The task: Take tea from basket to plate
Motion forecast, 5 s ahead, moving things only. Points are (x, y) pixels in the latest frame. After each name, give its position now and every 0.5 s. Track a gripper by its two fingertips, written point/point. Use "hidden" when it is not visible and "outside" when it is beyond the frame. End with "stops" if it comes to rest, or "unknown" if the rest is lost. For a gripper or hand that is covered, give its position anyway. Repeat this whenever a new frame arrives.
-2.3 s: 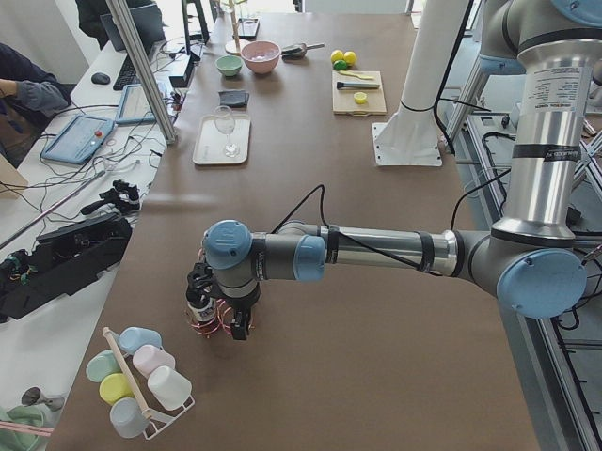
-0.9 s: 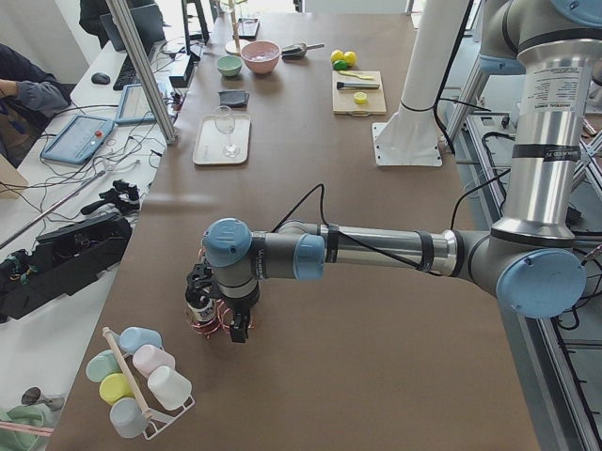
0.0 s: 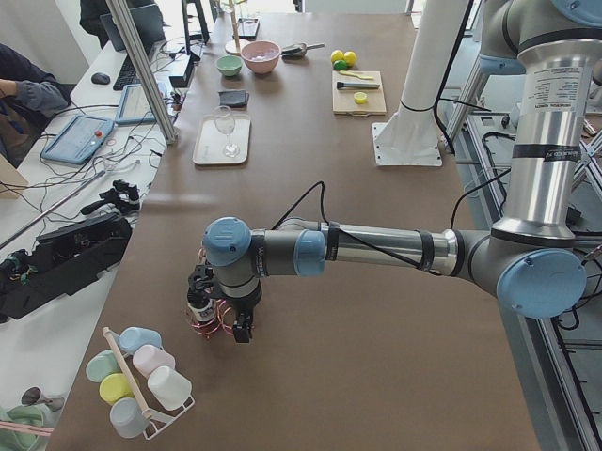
robot's left gripper: (248, 336)/(254, 301) (248, 336)/(254, 301) (247, 336)/(255, 301) (242, 338)/(258, 305) (230, 342)/(259, 315) (216, 334)/(253, 316) (202, 301)/(241, 291) (202, 270)/(239, 267) (196, 263)/(234, 261) (190, 257)/(228, 256) (191, 253)/(226, 253)

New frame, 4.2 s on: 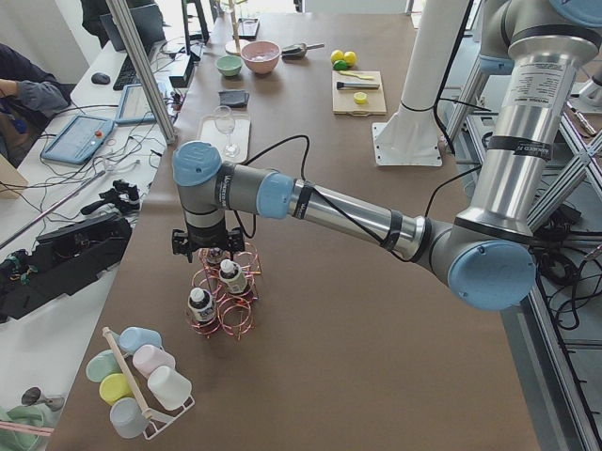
copper wire basket: (224, 292) (224, 292) (224, 292) (225, 292) (228, 289) (232, 287) (234, 272) (243, 245) (260, 216) (277, 187) (293, 167)
tea bottle: (214, 263) (214, 263) (214, 263) (215, 262) (218, 259) (221, 256) (223, 242) (231, 218) (246, 190) (261, 162) (275, 143)
tea bottle: (202, 309) (202, 309) (202, 309) (203, 309) (207, 307) (211, 305) (214, 289) (223, 261) (241, 231) (258, 202) (276, 180)
tea bottle: (234, 280) (234, 280) (234, 280) (235, 279) (239, 277) (242, 274) (245, 261) (254, 236) (270, 207) (286, 177) (301, 158)
robot's left gripper: (193, 260)/(231, 259) (190, 256)/(227, 255) (192, 252)/(226, 252) (204, 255)/(219, 255) (206, 255)/(215, 256) (207, 251)/(216, 251) (211, 232)/(219, 233) (219, 206)/(227, 207) (232, 170)/(240, 171) (255, 138)/(262, 138) (275, 116)/(282, 115)
robot's right gripper: (298, 12)/(300, 4) (298, 12)/(300, 4) (298, 12)/(300, 4) (298, 12)/(300, 4) (298, 12)/(300, 4) (298, 12)/(300, 4) (299, 13)/(301, 5) (298, 12)/(300, 4) (294, 11)/(295, 3) (282, 16)/(279, 10) (275, 29)/(271, 25)

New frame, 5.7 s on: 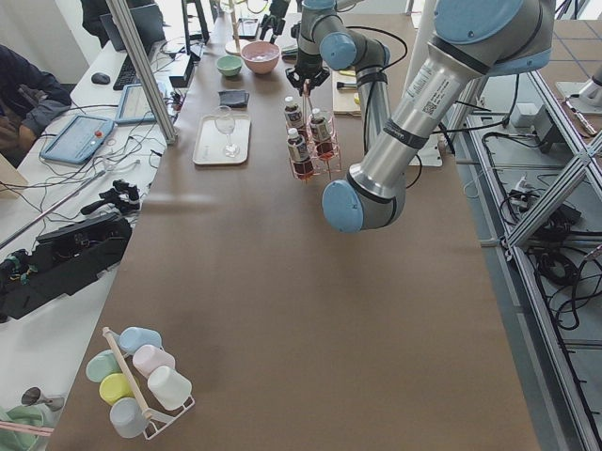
tea bottle: (295, 120) (300, 118) (305, 116) stops
tea bottle: (299, 153) (303, 150) (308, 147) stops
robot's left gripper: (300, 96)/(306, 96) (306, 91)/(313, 92) (314, 94)/(320, 94) stops
robot's right gripper: (271, 45)/(262, 41) (272, 49)/(260, 47) (274, 57)/(261, 57) (283, 73)/(267, 71) (294, 77)/(277, 75) (311, 85)/(293, 84) (318, 94)/(299, 90) (318, 97)/(299, 92) (316, 98)/(297, 92) (314, 101)/(295, 94) (312, 103)/(294, 96)

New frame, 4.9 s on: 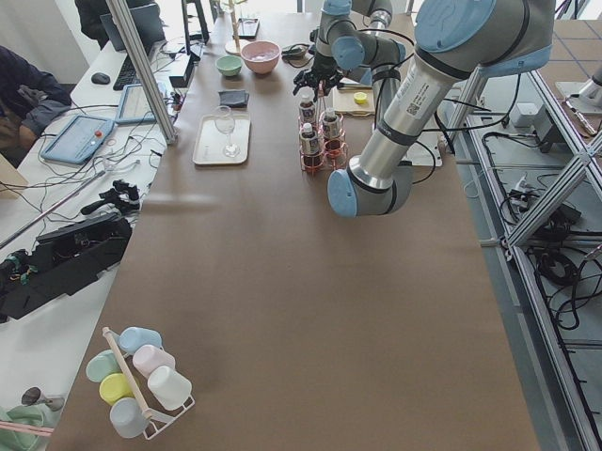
copper wire basket: (324, 138) (324, 138) (323, 138) (321, 139) (320, 139) (318, 138) (314, 136) (303, 141) (286, 158) (264, 189) (242, 221)
tea bottle: (308, 115) (307, 115) (305, 112) (301, 103) (295, 93) (279, 82) (265, 79) (241, 84) (226, 89) hidden hidden
tea bottle: (310, 147) (310, 147) (310, 147) (310, 148) (310, 148) (306, 148) (301, 147) (289, 155) (271, 174) (247, 206) (224, 238)
tea bottle: (331, 131) (331, 131) (331, 131) (329, 131) (329, 131) (327, 130) (323, 129) (311, 134) (295, 151) (274, 182) (254, 213)
robot's left gripper: (316, 97)/(321, 97) (315, 97)/(321, 97) (315, 97)/(321, 97) (315, 97)/(321, 97) (316, 97)/(322, 97) (315, 97)/(321, 97) (309, 96)/(315, 96) (294, 96)/(300, 97) (271, 116)/(278, 116) (256, 145)/(264, 145) (233, 177)/(241, 177)
robot's right gripper: (312, 102)/(294, 96) (305, 104)/(297, 101) (304, 102)/(297, 99) (301, 88)/(294, 86) (292, 73)/(285, 70) (276, 54)/(269, 52) (262, 55)/(256, 52) (232, 66)/(227, 63) (213, 73)/(209, 69) (214, 82)/(210, 78) (216, 86)/(213, 82)

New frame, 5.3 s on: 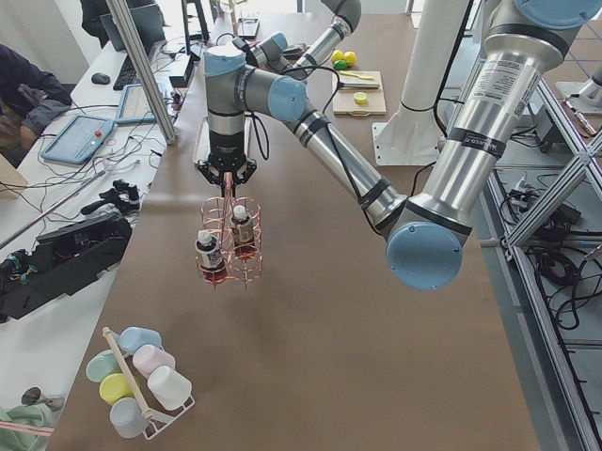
copper wire basket: (229, 240) (228, 254) (227, 268) (239, 271) (243, 271) (242, 270) (241, 268) (240, 266) (243, 266) stops
tea bottle: (211, 256) (207, 271) (203, 286) (214, 291) (217, 291) (217, 290) (217, 287) (217, 285) (222, 285) stops
tea bottle: (243, 231) (241, 245) (239, 260) (250, 263) (253, 263) (252, 262) (252, 260) (251, 259) (255, 257) stops
robot's left gripper: (225, 196)/(233, 196) (219, 224)/(228, 224) (214, 234)/(223, 234) (214, 241)/(222, 241) (216, 241)/(224, 242) (217, 233)/(225, 233) (224, 228)/(232, 228) stops
robot's right gripper: (217, 88)/(214, 84) (219, 90)/(213, 83) (223, 89)/(213, 79) (224, 75)/(213, 64) (243, 51)/(235, 39) (247, 36)/(245, 21) (264, 21)/(266, 7) (280, 9)/outside (288, 9)/(293, 1) stops

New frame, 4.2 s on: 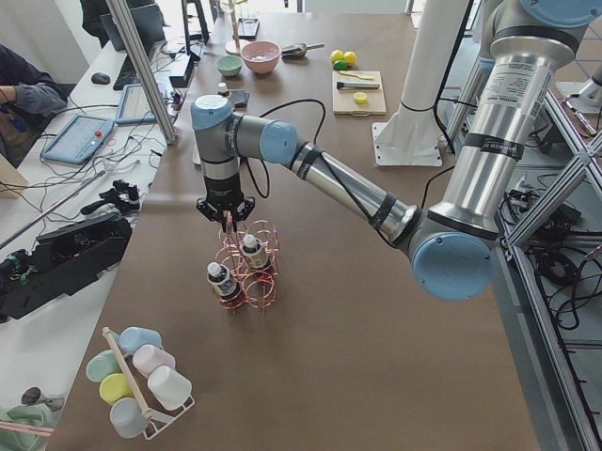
robot's left gripper: (226, 231)/(235, 231) (228, 230)/(236, 229) (227, 230)/(237, 229) (218, 230)/(246, 229) (214, 247)/(250, 242) (228, 280)/(261, 260) (242, 291)/(262, 261) (255, 309)/(264, 274) (259, 323)/(264, 287) (254, 331)/(260, 296) (251, 334)/(257, 299)

